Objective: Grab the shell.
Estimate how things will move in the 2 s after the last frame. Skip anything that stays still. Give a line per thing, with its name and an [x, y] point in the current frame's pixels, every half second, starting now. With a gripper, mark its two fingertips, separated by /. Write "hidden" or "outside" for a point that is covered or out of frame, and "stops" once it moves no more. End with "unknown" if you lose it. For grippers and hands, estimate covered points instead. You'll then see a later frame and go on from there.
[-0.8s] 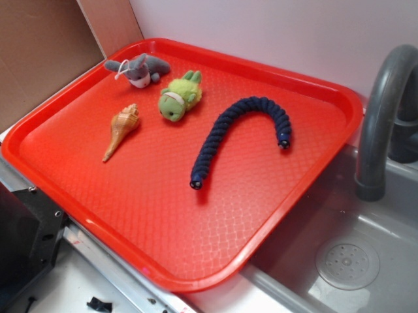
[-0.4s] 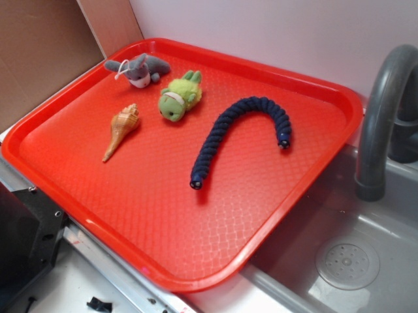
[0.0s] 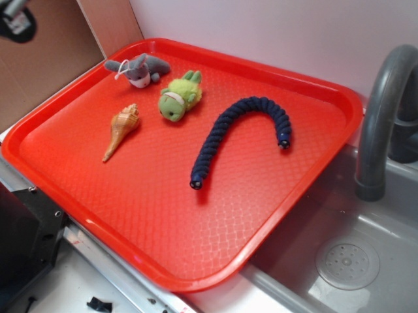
robot's right gripper: outside/[27, 27] [42, 53]/[83, 60] [72, 88]/[110, 96] [92, 109]/[126, 120] [112, 126]/[143, 140]

